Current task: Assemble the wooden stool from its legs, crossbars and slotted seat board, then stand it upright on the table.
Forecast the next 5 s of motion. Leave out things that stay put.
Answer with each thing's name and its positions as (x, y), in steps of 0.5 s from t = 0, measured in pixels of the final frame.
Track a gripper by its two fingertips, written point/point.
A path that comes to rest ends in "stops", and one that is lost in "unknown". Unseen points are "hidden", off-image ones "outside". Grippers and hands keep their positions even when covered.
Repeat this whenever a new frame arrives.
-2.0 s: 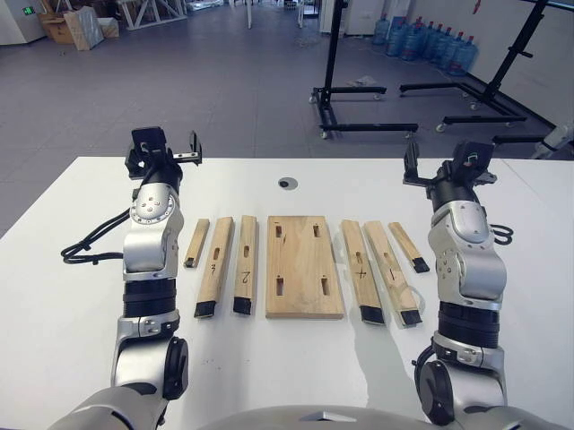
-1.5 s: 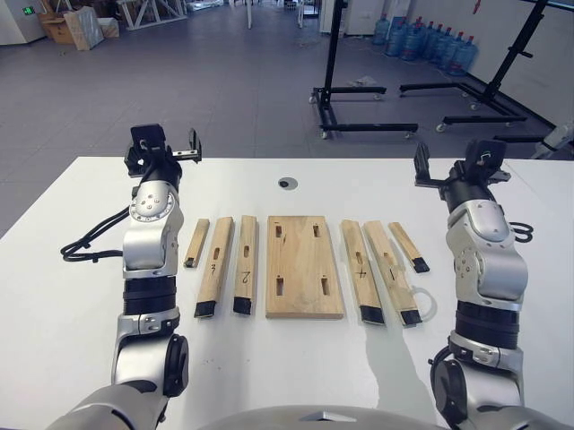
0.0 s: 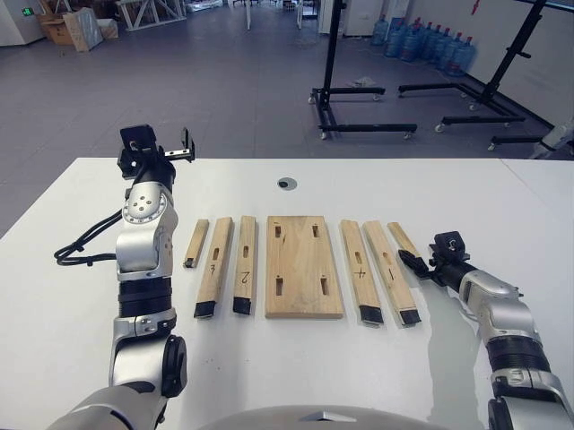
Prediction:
short wooden crossbar with black taped end: (408, 247) (404, 247) (418, 231) (329, 152) (294, 143) (284, 162) (280, 168) (278, 169) (278, 166) (252, 181) (208, 207)
left gripper: (126, 135)/(186, 127) (126, 135)/(185, 127) (154, 138)/(207, 129) (268, 122)/(280, 117) (273, 138)/(283, 136) (273, 132)/(286, 128) (276, 133)/(287, 130) (273, 138)/(284, 135) (271, 142)/(281, 140) (243, 160)/(252, 157) (196, 188)/(204, 184)
right gripper: (399, 251)/(434, 245) (399, 250)/(413, 246) (413, 236)/(429, 235) (326, 165)/(342, 156) (294, 159)/(310, 149) (285, 177)/(300, 166) (281, 182)/(295, 171) (278, 182)/(292, 171) (278, 181)/(292, 170) (293, 179)/(310, 169) (318, 177)/(340, 168)

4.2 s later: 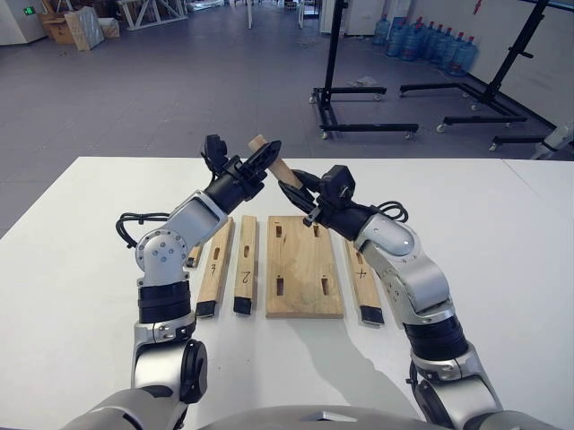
short wooden crossbar with black taped end: (278, 166) (234, 191) (190, 217) (196, 227) (193, 231) (194, 224) (197, 227) (198, 231) (199, 231) (205, 232) (206, 231)
left gripper: (272, 143)/(281, 142) (224, 171)/(233, 168) (177, 199)/(185, 194) (184, 208)/(192, 204) (180, 212)/(188, 209) (182, 205)/(190, 202) (184, 208)/(193, 204) (187, 212)/(195, 209) (191, 211)/(199, 210) (198, 214)/(210, 212) (196, 225)/(217, 226)
right gripper: (278, 181)/(292, 170) (303, 179)/(322, 169) (328, 176)/(352, 167) (329, 177)/(354, 168) (324, 180)/(348, 171) (323, 180)/(347, 171) (321, 181)/(345, 172) (320, 181)/(344, 172) stops

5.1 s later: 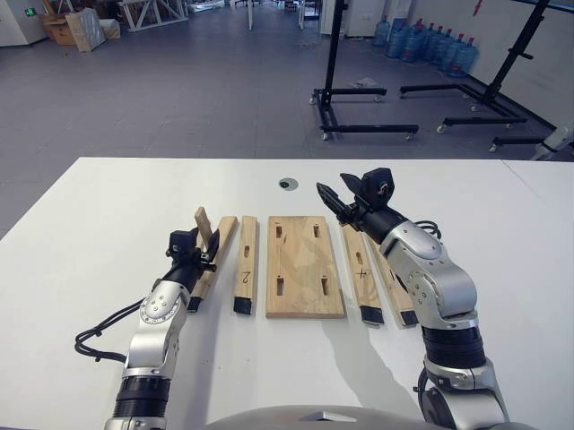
left gripper: (196, 228)/(218, 229) (195, 202)/(218, 205) (195, 176)/(218, 180) (165, 119)/(190, 119) (129, 114)/(154, 110) (158, 192)/(172, 190) (186, 231)/(196, 233) (189, 235)/(209, 241) (191, 226)/(220, 233) (194, 205)/(225, 211) (195, 197)/(226, 203)
right gripper: (317, 183)/(340, 174) (316, 182)/(340, 173) (316, 181)/(339, 172) (322, 178)/(346, 169) (353, 173)/(379, 165) (367, 176)/(394, 168) (356, 182)/(382, 174) (347, 185)/(373, 176) (324, 199)/(346, 187) (287, 224)/(305, 208) (265, 234)/(282, 215)

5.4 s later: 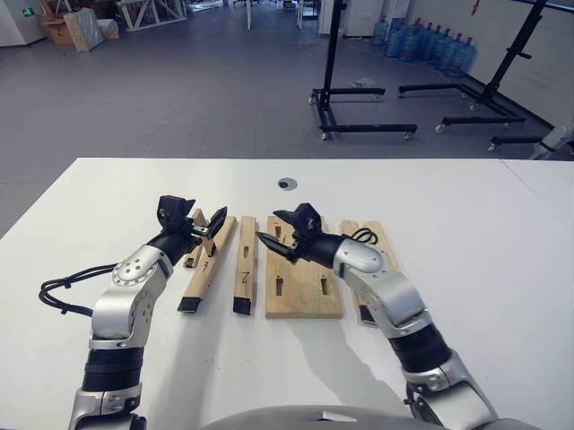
left gripper: (196, 200)/(226, 207) (196, 201)/(226, 208) (196, 202)/(227, 209) (196, 203)/(228, 210) (197, 203)/(229, 210) (196, 203)/(228, 209) (194, 201)/(226, 207) (199, 213)/(225, 221) (201, 215)/(220, 219) (202, 214)/(214, 213) (203, 211)/(214, 208)
right gripper: (256, 232)/(273, 212) (231, 248)/(245, 232) (206, 263)/(217, 252) (205, 266)/(216, 256) (206, 266)/(216, 255) (204, 267)/(215, 256) (202, 262)/(214, 250) (205, 268)/(215, 256) (204, 262)/(214, 252) (201, 254)/(212, 243) (200, 255)/(210, 246)

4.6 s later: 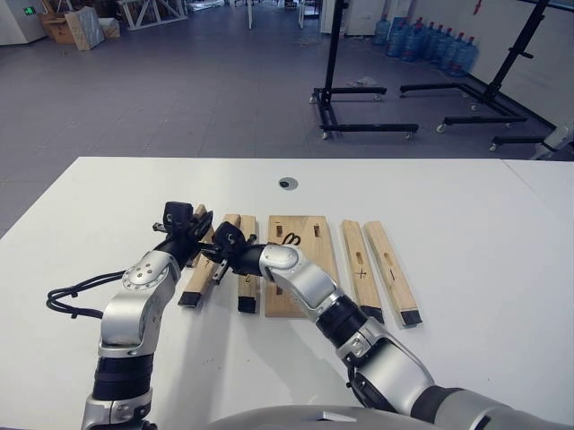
short wooden crossbar with black taped end: (207, 228) (209, 225) (211, 222) (211, 224) (211, 228) (210, 223) (210, 217) (205, 202) (201, 185) (209, 191) (212, 195)
left gripper: (202, 214)/(213, 211) (204, 210)/(214, 207) (205, 205)/(215, 203) (206, 207)/(216, 206) (205, 213)/(215, 211) (205, 206)/(215, 205) (205, 200)/(215, 199) (200, 185)/(210, 183) (195, 167)/(204, 165) (200, 169)/(209, 168) (204, 174)/(214, 172)
right gripper: (201, 252)/(212, 242) (200, 256)/(210, 247) (200, 259)/(208, 253) (200, 262)/(206, 253) (201, 263)/(206, 249) (202, 261)/(209, 250) (203, 259)/(212, 251) (202, 263)/(210, 257) (217, 263)/(225, 258) (279, 241)/(287, 237) (257, 259)/(263, 249)

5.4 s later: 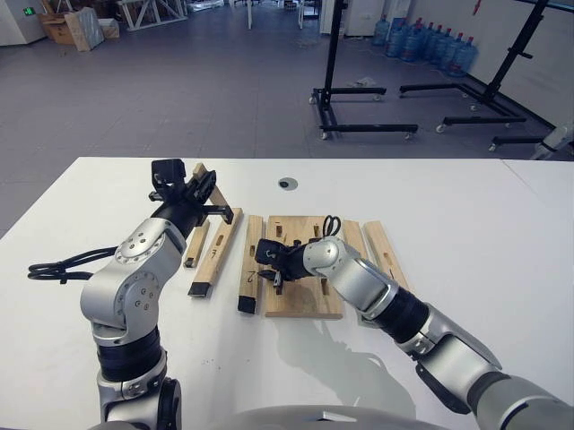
short wooden crossbar with black taped end: (213, 193) (225, 196) (224, 214) (227, 224) (236, 227) (236, 229) (237, 231) stops
wooden leg marked 2: (251, 263) (244, 263) (244, 263) (246, 263) (246, 263) (240, 262) (235, 262) stops
left gripper: (205, 173)/(215, 171) (220, 176)/(230, 174) (218, 194)/(228, 193) (220, 206)/(229, 204) (229, 208)/(238, 206) (230, 212)/(242, 210) (232, 216)/(246, 214) (226, 194)/(243, 196) (228, 156)/(249, 163) (245, 113)/(267, 120) (222, 107)/(243, 111)
right gripper: (257, 273)/(261, 257) (256, 265)/(261, 250) (283, 218)/(292, 206) (298, 195)/(309, 186) (298, 199)/(309, 190) (297, 202)/(309, 193) (297, 205)/(308, 197) stops

